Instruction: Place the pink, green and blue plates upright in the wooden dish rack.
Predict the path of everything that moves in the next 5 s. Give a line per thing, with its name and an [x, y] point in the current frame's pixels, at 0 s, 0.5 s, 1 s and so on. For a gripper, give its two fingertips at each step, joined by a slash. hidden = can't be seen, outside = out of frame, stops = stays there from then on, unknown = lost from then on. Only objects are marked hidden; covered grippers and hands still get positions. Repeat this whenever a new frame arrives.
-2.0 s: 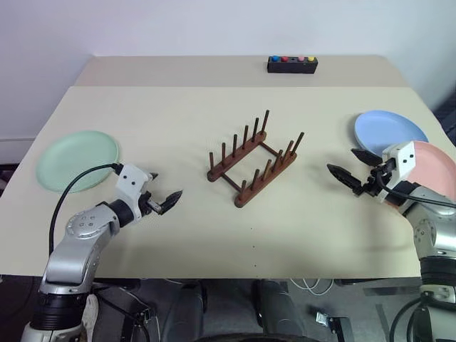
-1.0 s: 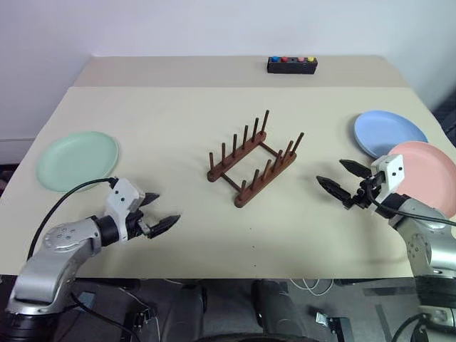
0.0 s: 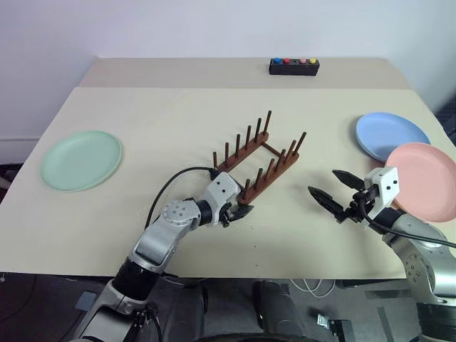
wooden dish rack: [255, 163] [269, 179] [277, 182] [276, 181] [277, 181] [277, 179] [275, 163] [276, 158] stops
left gripper: [242, 191]/[254, 207] [236, 201]/[242, 213] [236, 196]/[242, 211] [234, 186]/[238, 217] [237, 204]/[240, 219] [239, 207]/[242, 213] [237, 189]/[241, 194] [237, 183]/[240, 188] [238, 196]/[241, 201] [246, 205]/[249, 212] [258, 210]/[260, 217]
right gripper: [332, 170]/[308, 187] [351, 175]/[326, 193] [352, 182]/[327, 199] [353, 185]/[328, 202] [327, 201]/[316, 209] [307, 206]/[304, 209] [303, 190]/[299, 192] [304, 185]/[300, 187] [320, 189]/[315, 194] [356, 184]/[339, 196] [391, 191]/[367, 199]

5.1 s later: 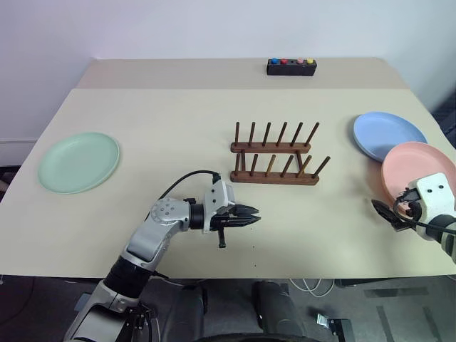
pink plate: [423, 180] [423, 182] [421, 184] [414, 162] [394, 50] [330, 66] [335, 90] [332, 103] [330, 113] [328, 125] [327, 133]
left gripper: [259, 211]/[261, 218] [259, 211]/[261, 218] [259, 210]/[261, 217] [258, 210]/[260, 217] [260, 208]/[262, 214] [258, 207]/[260, 213] [256, 207]/[259, 213] [255, 205]/[257, 211] [254, 199]/[256, 206] [254, 192]/[256, 199] [243, 184]/[248, 190]
right gripper: [396, 192]/[371, 199] [392, 194]/[376, 200] [388, 196]/[383, 199] [387, 180]/[380, 183] [378, 83]/[365, 88] [344, 80]/[330, 84] [359, 94]/[345, 94] [355, 102]/[342, 102] [355, 105]/[344, 105] [358, 105]/[348, 104] [368, 96]/[361, 97]

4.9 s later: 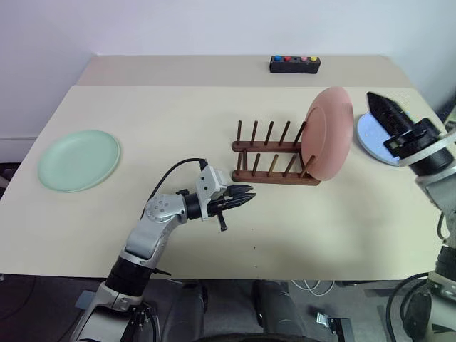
green plate: [78, 161] [78, 161] [78, 161] [78, 161] [82, 159] [90, 153] [169, 67] [229, 62] [243, 70] [244, 76] [252, 61]
left gripper: [254, 187]/[256, 194] [175, 160]/[192, 163] [96, 132]/[128, 131] [27, 142]/[61, 136] [29, 169]/[50, 162] [48, 167]/[54, 166] [117, 60]/[124, 56] [178, 43]/[186, 41] [195, 48]/[202, 47] [176, 39]/[209, 35] [118, 25]/[159, 28]
right gripper: [373, 93]/[367, 93] [331, 110]/[322, 126] [288, 126]/[276, 160] [269, 136]/[255, 175] [267, 142]/[254, 179] [269, 143]/[256, 180] [254, 119]/[241, 162] [244, 105]/[233, 145] [238, 123]/[239, 130] [238, 124]/[239, 130] [250, 107]/[247, 113]

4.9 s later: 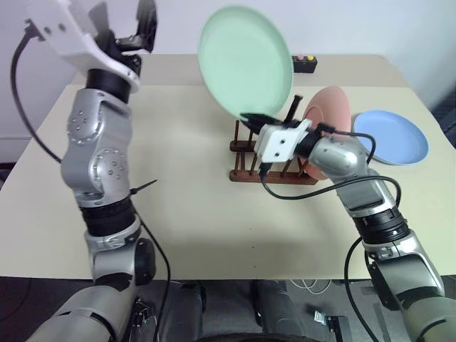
green plate: [245, 63] [281, 52] [287, 76] [291, 93] [291, 98] [290, 118] [289, 124] [289, 127] [289, 127] [286, 126] [283, 126]
left gripper: [102, 2]/[147, 0] [184, 118]/[210, 140] [218, 169]/[234, 201] [224, 175]/[238, 208] [223, 175]/[238, 207] [223, 175]/[238, 207] [223, 175]/[238, 207] [224, 175]/[239, 207] [225, 175]/[240, 207] [231, 176]/[245, 208] [229, 174]/[244, 207]
right gripper: [239, 114]/[240, 120] [292, 80]/[277, 84] [303, 93]/[284, 95] [306, 102]/[288, 103] [306, 104]/[289, 104] [306, 101]/[284, 106] [306, 100]/[285, 108] [315, 97]/[294, 113] [369, 61]/[342, 88] [405, 140]/[373, 162] [385, 151]/[368, 164]

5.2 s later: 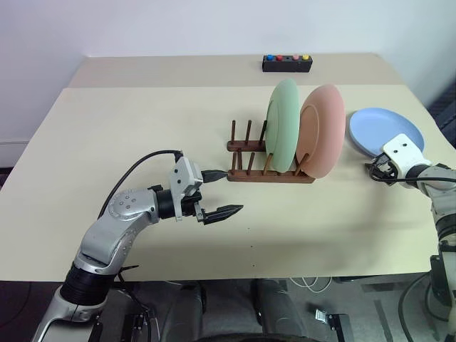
blue plate: [386, 135] [408, 141] [407, 73] [375, 5] [248, 23] [233, 85] [241, 102] [244, 115] [245, 128] stops
left gripper: [229, 174]/[244, 206] [227, 174]/[242, 206] [221, 171]/[236, 201] [208, 167]/[224, 195] [183, 164]/[202, 189] stops
right gripper: [378, 155]/[366, 165] [382, 153]/[375, 160] [373, 77]/[364, 81] [343, 1]/[333, 4] [256, 18]/[245, 25] [242, 78]/[233, 80] [252, 91]/[245, 92] [253, 94]/[244, 94] [254, 89]/[242, 88] [272, 78]/[258, 83] [347, 75]/[320, 105]

